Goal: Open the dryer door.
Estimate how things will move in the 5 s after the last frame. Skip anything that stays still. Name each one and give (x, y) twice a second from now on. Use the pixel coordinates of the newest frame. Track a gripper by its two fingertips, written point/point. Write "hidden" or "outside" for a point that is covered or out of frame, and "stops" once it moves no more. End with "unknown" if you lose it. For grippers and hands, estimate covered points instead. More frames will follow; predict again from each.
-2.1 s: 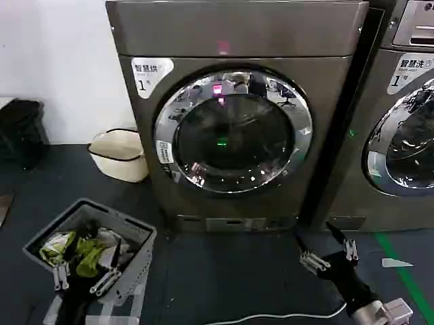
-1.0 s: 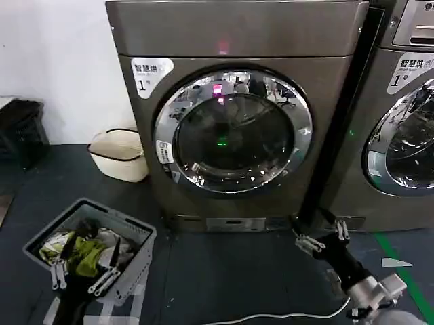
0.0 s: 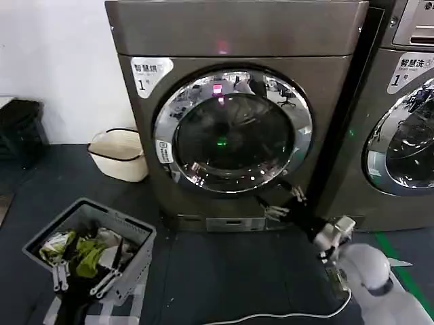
right gripper: (255, 196)/(277, 180) (239, 185)/(259, 168) (225, 176)/(245, 160) (209, 170)/(230, 152) (196, 168)/(216, 150) (182, 167)/(202, 149) (170, 166)/(188, 147) (161, 164)/(178, 144) (157, 162)/(171, 141) (151, 164)/(166, 142) (144, 170)/(160, 146)

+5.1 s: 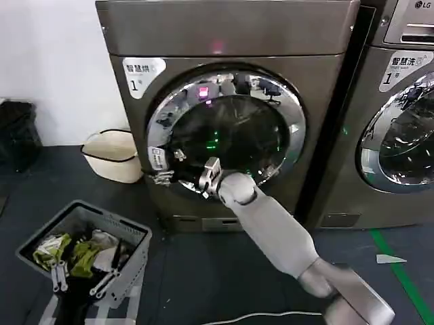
round glass dryer door with chrome rim: (226, 134) (221, 138) (220, 143) (225, 150) (232, 156) (238, 163) (246, 172) (258, 183) (275, 193) (309, 203) (354, 206)
left gripper: (76, 237)/(120, 240) (67, 229)/(111, 233) (59, 214)/(102, 222) (69, 201)/(109, 211) (98, 189)/(133, 203) (127, 177)/(158, 195) (161, 169)/(188, 195) (199, 169)/(224, 202) (231, 170)/(258, 202) (261, 169)/(286, 200) (296, 171)/(316, 202)
right gripper: (142, 171)/(159, 147) (139, 183)/(156, 156) (140, 195)/(157, 166) (154, 203)/(170, 173) (181, 210)/(195, 179) (208, 217)/(220, 184) (245, 221)/(267, 194) (310, 226)/(348, 210) (393, 240)/(433, 229) outside outside

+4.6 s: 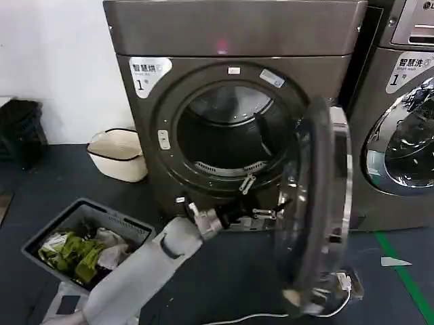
round glass dryer door with chrome rim: (316, 205) (363, 206) (380, 194) (387, 189) stops
left gripper: (267, 169)/(292, 200) (303, 172)/(322, 203) (331, 170)/(349, 202) (346, 167)/(363, 198) (351, 173)/(369, 206) (354, 182)/(373, 217) (312, 185)/(330, 220) (232, 186)/(250, 212) (155, 194)/(178, 207) (121, 207)/(146, 214) (107, 221)/(133, 228)

